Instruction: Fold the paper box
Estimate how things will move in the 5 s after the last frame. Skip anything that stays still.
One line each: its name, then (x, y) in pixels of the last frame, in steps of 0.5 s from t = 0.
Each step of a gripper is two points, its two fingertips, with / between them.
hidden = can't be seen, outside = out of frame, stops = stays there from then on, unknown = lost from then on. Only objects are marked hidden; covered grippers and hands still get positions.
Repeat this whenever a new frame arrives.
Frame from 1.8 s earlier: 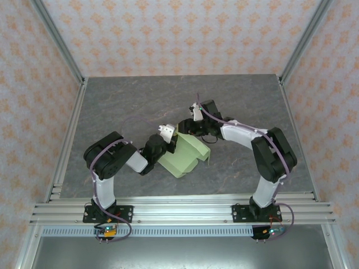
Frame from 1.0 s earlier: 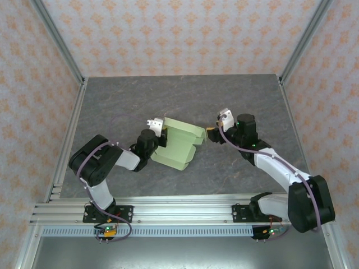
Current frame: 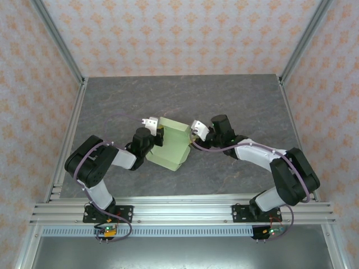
light green paper box: (170, 143) (168, 144) (168, 143) (173, 138) (175, 137) (176, 137) (176, 136) (176, 136) (175, 135) (175, 132) (175, 129)
robot's right gripper: (191, 141)/(194, 134) (188, 145)/(192, 136) (183, 139)/(186, 135) (183, 125)/(189, 123) (185, 120)/(190, 118) (189, 114)/(191, 114) (191, 116)/(194, 116) (189, 124)/(201, 120) (184, 120)/(194, 113) (181, 116)/(186, 113) (184, 107)/(186, 107)

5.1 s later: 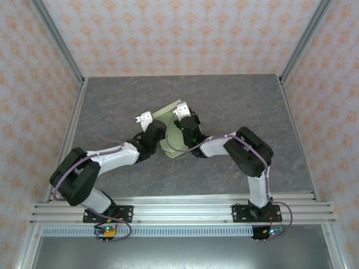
light green paper box: (175, 129) (177, 132) (177, 132) (177, 133) (180, 139) (183, 151) (185, 159) stops
robot's left gripper: (157, 126)/(157, 126) (158, 126)/(158, 126) (158, 126)/(158, 126) (158, 123)/(159, 123) (168, 120)/(168, 120) (179, 130)/(179, 131) (182, 140)/(183, 140) (181, 138)/(186, 142) (173, 133)/(181, 139) (142, 132)/(152, 132) (135, 136)/(146, 134)
robot's right gripper: (184, 107)/(186, 107) (185, 110)/(195, 107) (193, 112)/(205, 105) (191, 127)/(202, 114) (193, 132)/(207, 119) (213, 119)/(230, 118) (195, 124)/(207, 125) (188, 135)/(199, 134) (184, 125)/(200, 125) (175, 137)/(190, 134) (179, 140)/(189, 136)

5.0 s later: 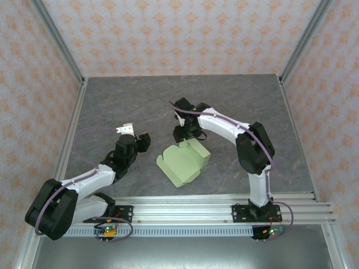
light green paper box: (184, 161) (179, 158) (182, 142) (179, 141) (178, 144) (179, 147) (180, 150) (181, 150) (185, 145) (197, 115) (198, 108)
robot's left gripper: (135, 135)/(146, 134) (141, 136)/(151, 133) (142, 136)/(152, 130) (154, 136)/(163, 130) (161, 130)/(161, 130) (162, 131)/(162, 131) (166, 135)/(166, 135) (167, 134)/(167, 134) (152, 121)/(165, 118) (153, 123)/(163, 118) (165, 124)/(176, 123)
robot's right gripper: (179, 140)/(189, 136) (182, 138)/(189, 136) (194, 122)/(201, 123) (192, 124)/(197, 127) (190, 128)/(199, 130) (194, 132)/(203, 125) (192, 146)/(197, 138) (196, 151)/(198, 149) (200, 144)/(201, 143) (207, 115)/(208, 115) (202, 112)/(203, 112)

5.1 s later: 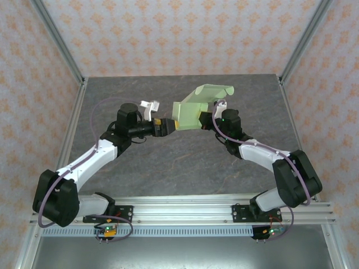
light green paper box: (197, 108) (194, 112) (190, 118) (190, 116) (190, 114) (191, 111) (192, 112) (190, 112) (194, 107) (209, 105) (211, 104)
robot's left gripper: (168, 123)/(178, 124) (174, 120)/(178, 121) (171, 123)/(176, 123) (171, 123)/(176, 123) (172, 123)/(176, 122) (173, 121)/(177, 120) (175, 119)/(179, 118) (177, 117)/(180, 116) (172, 108)/(175, 105) (173, 104)/(175, 100) (164, 114)/(173, 109)
robot's right gripper: (200, 113)/(201, 113) (196, 117)/(198, 117) (193, 119)/(201, 119) (194, 121)/(198, 120) (193, 120)/(198, 120) (194, 120)/(198, 120) (196, 116)/(197, 116) (198, 118)/(206, 118) (212, 112)/(216, 122) (206, 97)/(201, 111) (222, 92)/(231, 105)

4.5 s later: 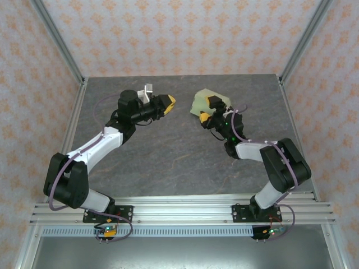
light green paper box: (209, 105) (211, 104) (213, 103) (213, 103) (212, 102) (207, 105) (195, 110) (192, 118) stops
robot's left gripper: (173, 103)/(175, 100) (164, 114)/(173, 109) (164, 118)/(174, 113) (164, 119)/(174, 114) (165, 119)/(174, 114) (160, 114)/(170, 114) (166, 116)/(174, 122) (175, 123)/(178, 130) (174, 123)/(180, 132) (177, 126)/(180, 130) (174, 123)/(180, 132)
robot's right gripper: (206, 97)/(201, 111) (222, 92)/(230, 105) (223, 117)/(236, 118) (219, 109)/(228, 108) (218, 109)/(222, 109) (217, 115)/(220, 113) (209, 122)/(211, 118) (208, 131)/(209, 126) stops

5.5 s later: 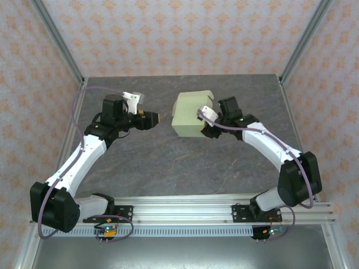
light green paper box: (192, 114) (190, 113) (182, 122) (180, 124) (177, 127) (173, 129) (187, 136) (187, 136) (187, 136) (184, 132) (181, 132)
robot's left gripper: (146, 113)/(158, 116) (139, 119)/(152, 117) (140, 125)/(153, 121) (140, 122)/(152, 117) (139, 127)/(152, 122) (135, 128)/(148, 123) (138, 128)/(150, 123) (152, 135)/(166, 138) (163, 136)/(177, 141) (162, 126)/(170, 127) (158, 122)/(167, 122)
robot's right gripper: (202, 129)/(206, 123) (192, 136)/(200, 126) (177, 149)/(186, 138) (191, 129)/(204, 121) (179, 103)/(190, 105) (174, 116)/(177, 119) (187, 112)/(191, 122) (213, 110)/(230, 115) (203, 126)/(215, 119) (196, 119)/(201, 117) (192, 124)/(202, 121)

